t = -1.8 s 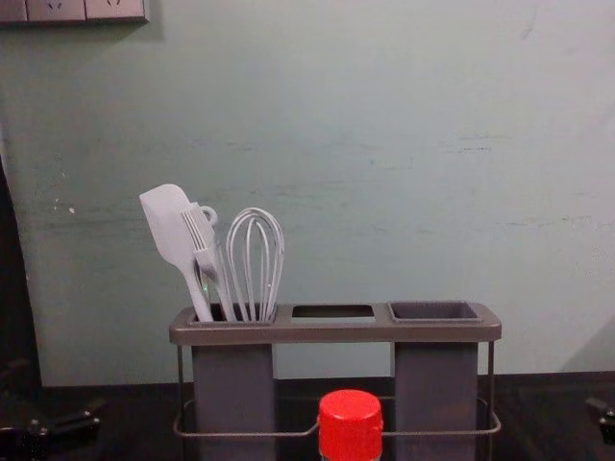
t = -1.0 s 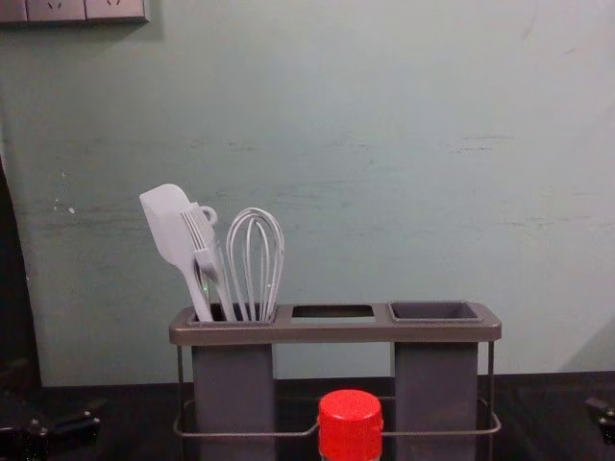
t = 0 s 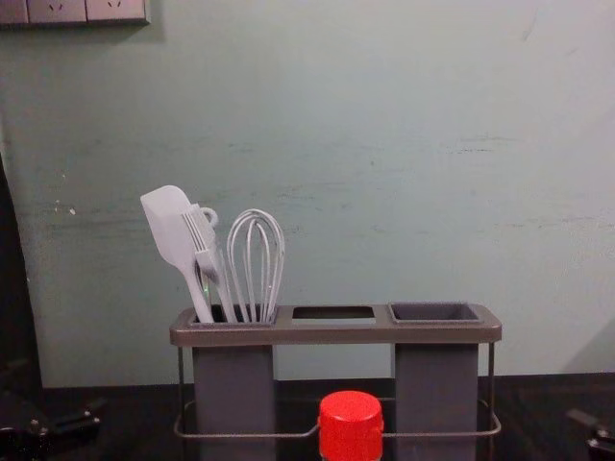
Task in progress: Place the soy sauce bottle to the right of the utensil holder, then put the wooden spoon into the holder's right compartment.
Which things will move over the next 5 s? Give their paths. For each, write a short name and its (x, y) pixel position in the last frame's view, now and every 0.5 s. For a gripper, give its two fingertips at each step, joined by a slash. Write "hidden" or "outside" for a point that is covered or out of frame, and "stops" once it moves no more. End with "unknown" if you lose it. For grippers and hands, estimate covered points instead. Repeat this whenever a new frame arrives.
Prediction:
soy sauce bottle with red cap: (350, 430) (350, 430) (350, 430) (350, 430) (350, 430) (350, 430) (357, 426) (461, 407) (582, 410) (587, 393) (563, 389)
robot's right gripper: (581, 427)/outside (480, 435)/(567, 376) outside/(524, 403) outside/(457, 413) (293, 458)/(385, 397) (281, 457)/(355, 406) (322, 422)/(358, 399) (411, 324)/(443, 308) (594, 319)/outside (574, 300)/(601, 289) (544, 291)/(569, 282)

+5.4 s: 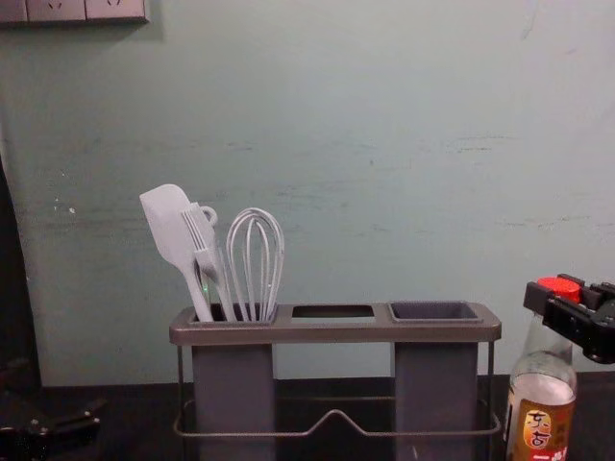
soy sauce bottle with red cap: (543, 389) (533, 390) (524, 392) stops
robot's right gripper: (532, 295)/(557, 287) (532, 302)/(556, 295) (528, 306)/(557, 298) (538, 225)/(602, 211) (472, 314)/(550, 285) outside/(476, 444) outside outside outside outside outside

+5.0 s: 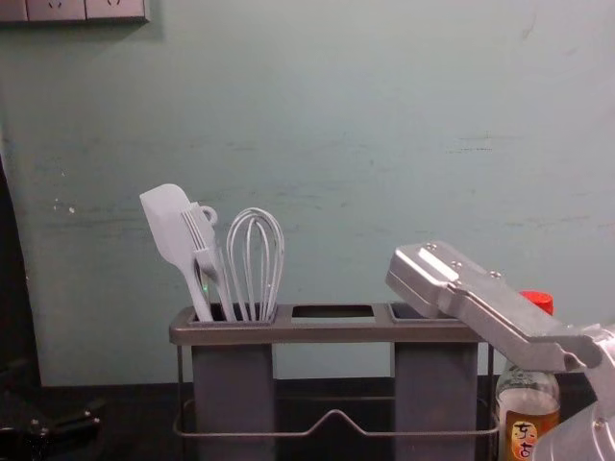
wooden spoon: hidden hidden hidden hidden (465, 393) (486, 332) (513, 257) (511, 258) (494, 236) (449, 182) (409, 134)
robot's right gripper: outside outside outside outside outside/(460, 458) (400, 272)/(481, 236) (412, 208)/(496, 173) (411, 208)/(496, 174) (391, 181)/(471, 146) (355, 96)/(424, 71) (341, 81)/(401, 63)

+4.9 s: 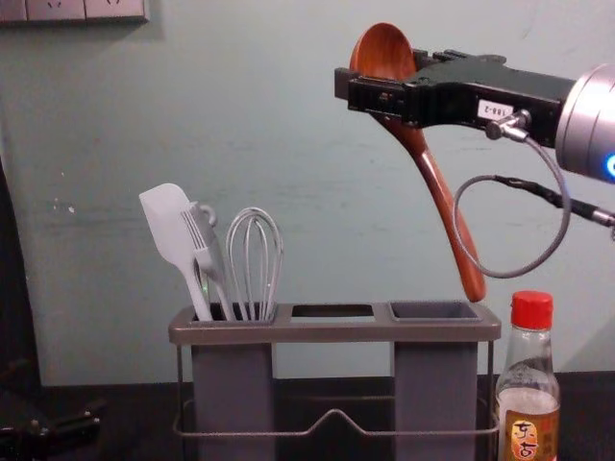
wooden spoon: (410, 134) (398, 134) (400, 173) (413, 232) (412, 261) (406, 268) (399, 300) (402, 305) stops
robot's right gripper: (342, 83)/(403, 63) (341, 74)/(400, 63) (347, 109)/(406, 101) (359, 169)/(418, 158) (360, 202)/(419, 188) (354, 210)/(413, 195) (348, 207)/(419, 189) (375, 64)/(453, 56) outside (582, 64)/outside (601, 195)/outside

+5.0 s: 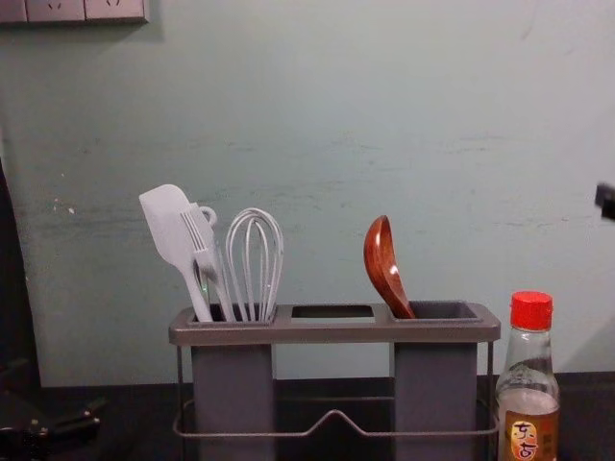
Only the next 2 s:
robot's right gripper: (601, 195)/outside (589, 300)/outside (569, 354)/outside stops

